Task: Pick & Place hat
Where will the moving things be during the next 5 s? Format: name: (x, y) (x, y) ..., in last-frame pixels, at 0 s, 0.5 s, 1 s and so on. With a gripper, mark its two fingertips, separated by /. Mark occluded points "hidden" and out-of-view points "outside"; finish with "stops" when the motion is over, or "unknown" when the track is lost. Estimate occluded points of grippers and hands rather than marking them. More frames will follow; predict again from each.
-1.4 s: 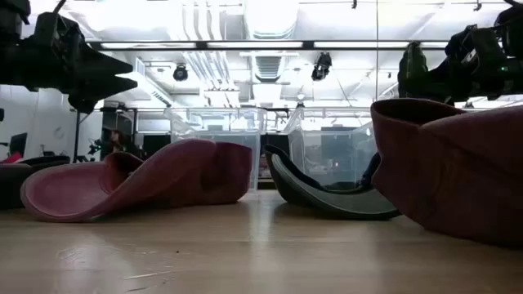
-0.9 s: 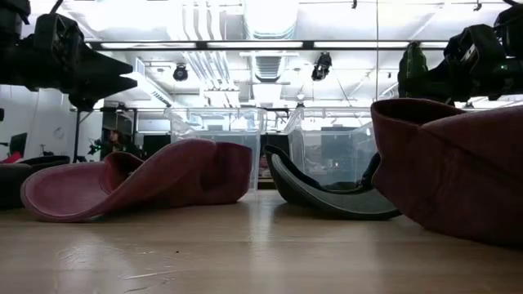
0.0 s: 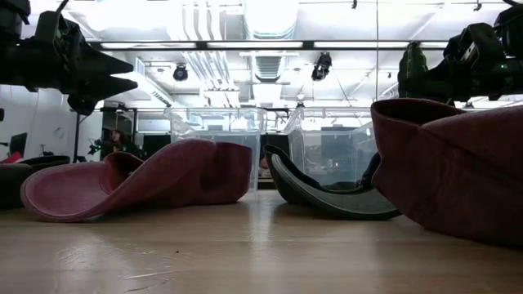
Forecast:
robot's right gripper: (399, 85)/(399, 85) (421, 48)/(421, 48) (455, 50)/(455, 50) (458, 33)/(458, 33) (467, 31)/(467, 31) (458, 74)/(458, 74) (414, 81)/(413, 89) (404, 107)/(420, 128) (388, 140)/(410, 157) (395, 153)/(418, 166) (386, 177)/(411, 190)

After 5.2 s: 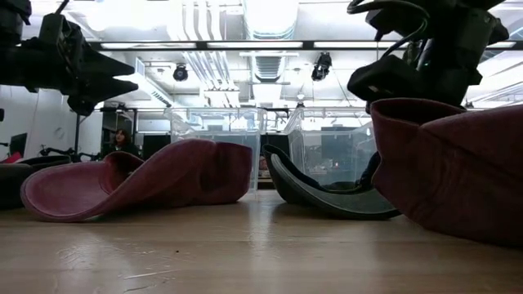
dark grey cap: (339, 183) (334, 140) (330, 103) (332, 89) (334, 75) (336, 90) (336, 108) (332, 123) (329, 145) (329, 166) (329, 166)
robot's right gripper: (379, 179)/(402, 192) (382, 168)/(383, 169) (368, 63)/(368, 64) outside (359, 42)/(360, 42) (354, 79)/(354, 79) (357, 98)/(358, 99) (354, 105)/(357, 106) (354, 101)/(362, 104) (364, 68)/(370, 73) (422, 37)/(426, 43)

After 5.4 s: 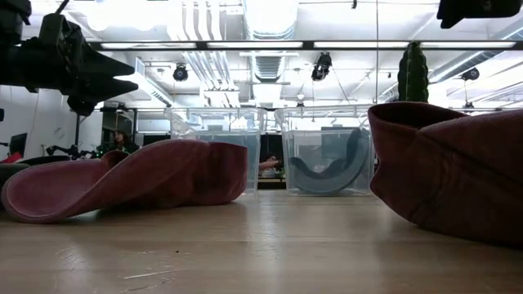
robot's left gripper: (133, 82)/(131, 69) (136, 43)/(134, 25) (150, 21)/(150, 4) (132, 22)/(134, 6) (21, 44)/(31, 31) (13, 48)/(27, 28) outside outside outside outside outside
robot's right gripper: (442, 21)/(445, 27) (430, 7)/(431, 13) outside outside outside stops

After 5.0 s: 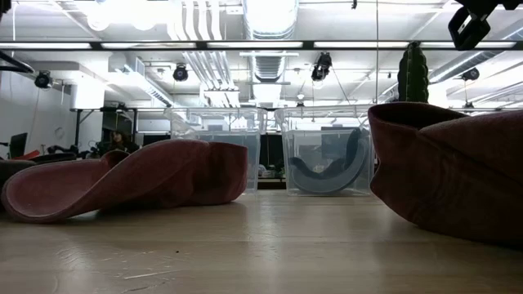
dark grey cap: (25, 180) (21, 141) (16, 91) (139, 11) (223, 16) (275, 26) (289, 26) stops
robot's left gripper: outside outside outside outside outside (241, 5)/(242, 5) (254, 6)/(255, 6) stops
robot's right gripper: outside outside outside outside outside outside outside outside/(335, 2) outside/(317, 7) (302, 4)/(308, 11) (307, 10)/(308, 10)

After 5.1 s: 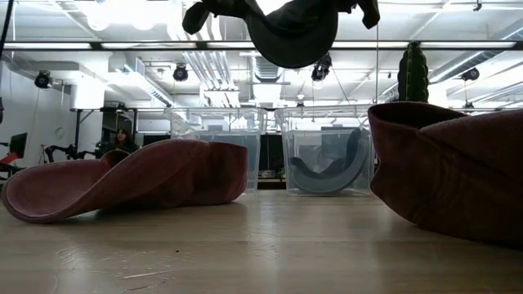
dark grey cap: (292, 29) (296, 33) (310, 61) (320, 94) (322, 114) (321, 127) (320, 134) (321, 143) (322, 148) (323, 153) (324, 156)
robot's left gripper: (255, 5)/(257, 3) (253, 7)/outside (232, 10)/outside (199, 12)/(210, 3) (200, 16)/(209, 12) (177, 26)/(186, 20) (166, 27)/(175, 21) stops
robot's right gripper: (308, 10)/(308, 10) (309, 11)/(309, 11) (324, 43)/(324, 43) (338, 77)/(338, 77) (339, 89)/(340, 89) (334, 108)/(335, 108) (331, 109)/(335, 110) (332, 110)/(344, 115) (337, 111)/(347, 114) (351, 101)/(359, 104) (352, 109)/(356, 110)

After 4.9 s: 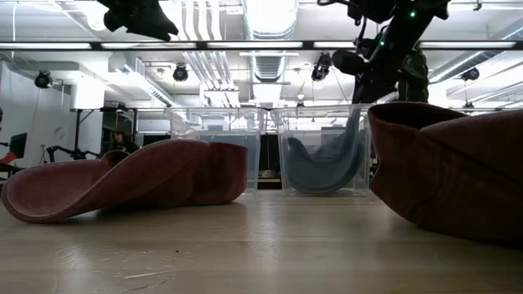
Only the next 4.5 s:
robot's left gripper: (167, 26)/(176, 20) (167, 35)/(175, 29) (166, 40)/(174, 35) stops
robot's right gripper: (352, 107)/(357, 108) (353, 98)/(354, 98) (382, 70)/(382, 71) outside outside outside outside outside outside outside

